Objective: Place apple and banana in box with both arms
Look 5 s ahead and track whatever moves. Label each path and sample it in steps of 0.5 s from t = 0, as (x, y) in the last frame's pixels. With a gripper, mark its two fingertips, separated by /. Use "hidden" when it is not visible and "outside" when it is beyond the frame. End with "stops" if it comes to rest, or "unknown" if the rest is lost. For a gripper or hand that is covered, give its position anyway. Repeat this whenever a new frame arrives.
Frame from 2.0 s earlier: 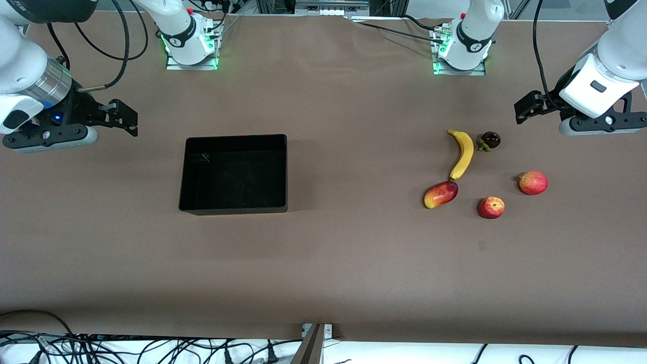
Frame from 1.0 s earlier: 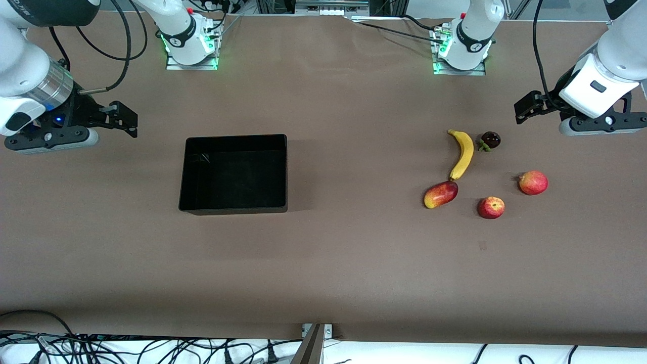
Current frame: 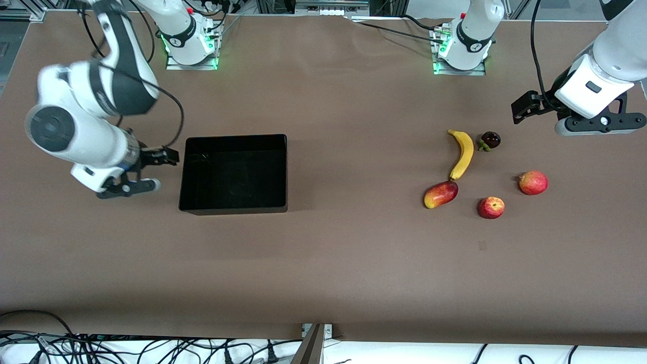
black box: (234, 174) (234, 174) (236, 176) (249, 182) (339, 172) (373, 177) stops
red apple: (491, 207) (491, 207) (491, 207) (491, 207) (491, 207) (491, 207) (482, 201) (440, 184) (413, 171) hidden (395, 164)
robot's left gripper: (515, 121)/(556, 119) (500, 144)/(537, 142) (497, 197)/(530, 199) (484, 209)/(512, 213) (479, 209)/(506, 213) (481, 208)/(500, 211) (484, 206)/(506, 210) (426, 186)/(447, 192) (397, 171)/(416, 176) (386, 166)/(405, 170) (388, 165)/(412, 170)
robot's right gripper: (142, 168)/(174, 163) (170, 168)/(195, 164) (187, 163)/(190, 163) (195, 172)/(197, 172) (285, 159)/(286, 159) (323, 158)/(325, 158) (324, 160)/(330, 160) (274, 182)/(304, 184) (194, 167)/(230, 168) (121, 145)/(157, 143) (101, 136)/(138, 132)

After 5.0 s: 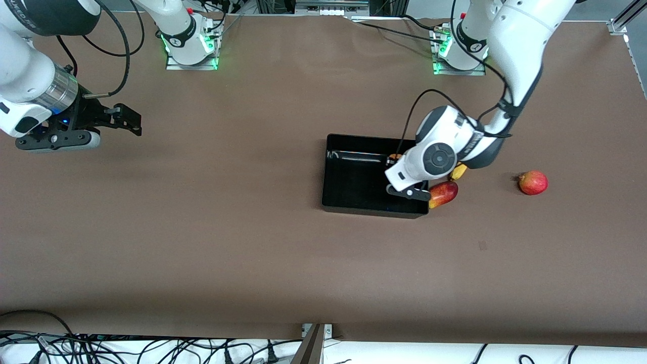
yellow banana: (463, 154) (463, 154) (463, 154) (463, 154) (466, 153) (474, 150) (476, 148) (414, 155) (365, 161) (362, 167) (362, 171)
robot's left gripper: (388, 165)/(413, 170) (447, 165)/(480, 170) (467, 173)/(494, 182) (454, 158)/(478, 167) (459, 158)/(470, 163) (473, 152)/(482, 156) (474, 152)/(485, 155) (382, 154)/(392, 157) (365, 167)/(375, 170) (360, 169)/(376, 173) (418, 159)/(452, 161)

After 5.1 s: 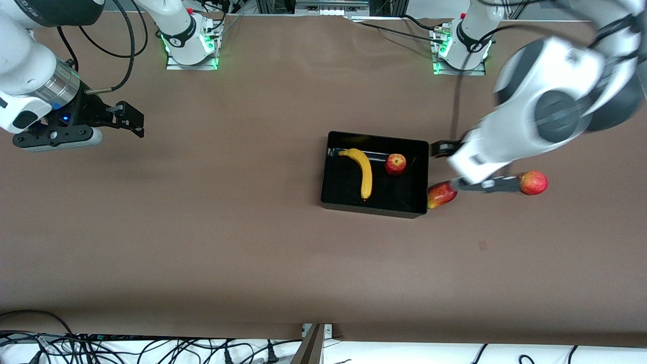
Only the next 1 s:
robot's left gripper: (438, 154)/(474, 155) (539, 146)/(580, 144) (522, 116)/(564, 115)

